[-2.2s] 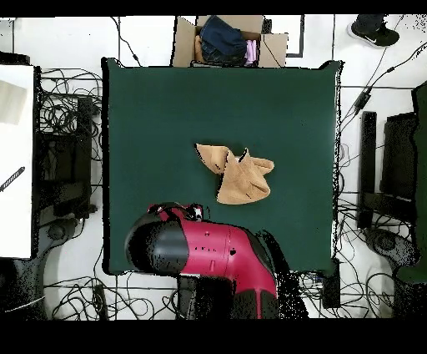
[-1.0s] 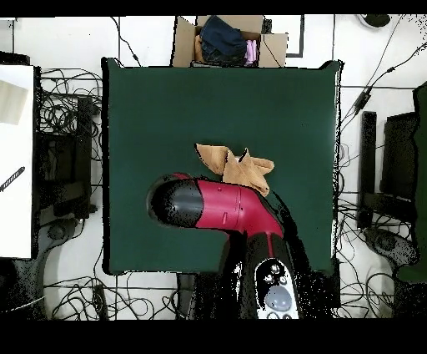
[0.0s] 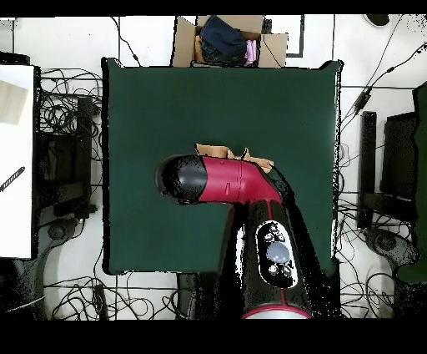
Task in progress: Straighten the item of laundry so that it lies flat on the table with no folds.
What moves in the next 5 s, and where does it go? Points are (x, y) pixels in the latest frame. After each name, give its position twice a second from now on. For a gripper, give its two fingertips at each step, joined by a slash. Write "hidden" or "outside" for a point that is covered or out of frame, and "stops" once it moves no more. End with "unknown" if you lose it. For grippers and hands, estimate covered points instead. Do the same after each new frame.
gripper: (186, 173)/(201, 172) (187, 165)/(202, 164) (187, 157)/(202, 156) (191, 157)/(205, 156) (204, 153)/(218, 154) (219, 151)/(234, 152) (232, 155)/(246, 157) (225, 170)/(240, 170) (220, 179)/(235, 179) (219, 183)/(233, 183) (216, 184)/(230, 184)

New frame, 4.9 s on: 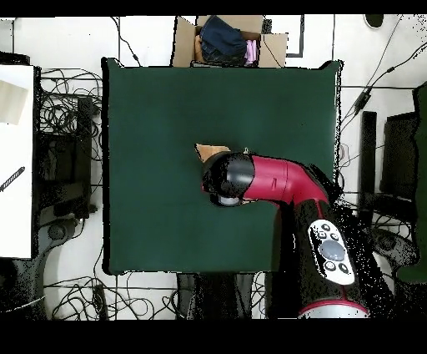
gripper: (216, 184)/(230, 184) (207, 191)/(222, 190) (206, 194)/(221, 193) (210, 188)/(225, 187) (220, 168)/(235, 168) (225, 167)/(239, 167) (223, 164)/(238, 164) (221, 167)/(235, 166) (217, 173)/(231, 173) (218, 176)/(232, 176) (218, 177)/(231, 177)

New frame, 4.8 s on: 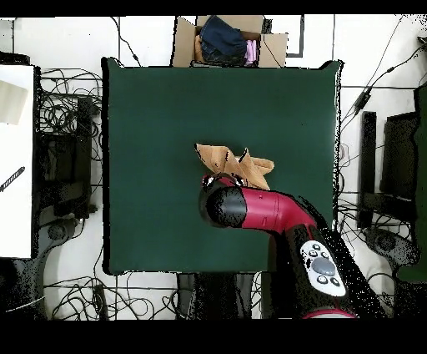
gripper: (218, 177)/(231, 177) (218, 177)/(231, 177) (215, 178)/(228, 178) (214, 181)/(226, 181) (211, 187)/(223, 188) (210, 192)/(222, 192) (210, 192)/(222, 192) (209, 192)/(221, 193) (209, 195)/(222, 195) (214, 197)/(227, 197) (218, 195)/(231, 195)

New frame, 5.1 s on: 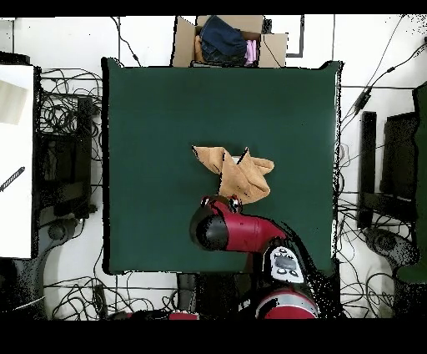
gripper: (218, 195)/(231, 194) (217, 198)/(230, 196) (215, 200)/(227, 198) (226, 202)/(238, 201) (234, 201)/(246, 199) (226, 207)/(238, 205) (224, 208)/(235, 206) (225, 209)/(236, 208) (223, 211)/(234, 210) (219, 211)/(230, 210) (218, 210)/(229, 209)

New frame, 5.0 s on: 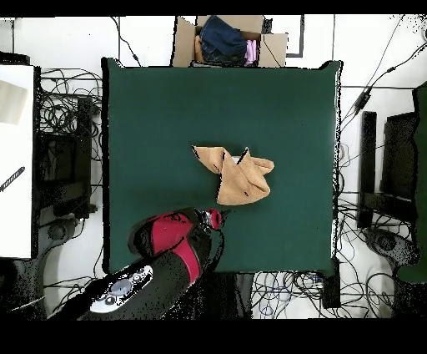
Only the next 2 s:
gripper: (218, 210)/(229, 209) (219, 216)/(229, 216) (218, 223)/(228, 223) (221, 228)/(231, 229) (220, 228)/(230, 228)

